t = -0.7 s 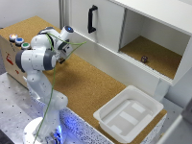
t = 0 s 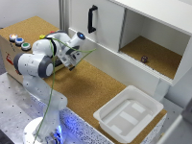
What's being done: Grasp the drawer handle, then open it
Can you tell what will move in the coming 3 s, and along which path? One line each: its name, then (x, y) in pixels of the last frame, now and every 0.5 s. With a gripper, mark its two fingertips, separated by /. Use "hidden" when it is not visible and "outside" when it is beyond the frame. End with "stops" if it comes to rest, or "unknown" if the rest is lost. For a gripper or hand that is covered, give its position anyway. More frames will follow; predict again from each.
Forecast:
wooden drawer with black handle: (51, 58) (55, 60) (58, 62) (60, 63) stops
gripper: (68, 61)/(66, 59) (75, 65)/(73, 63) (77, 67)/(75, 64) (78, 67)/(76, 64) (78, 63)/(76, 62) (77, 61)/(75, 60) (72, 49)/(69, 48)

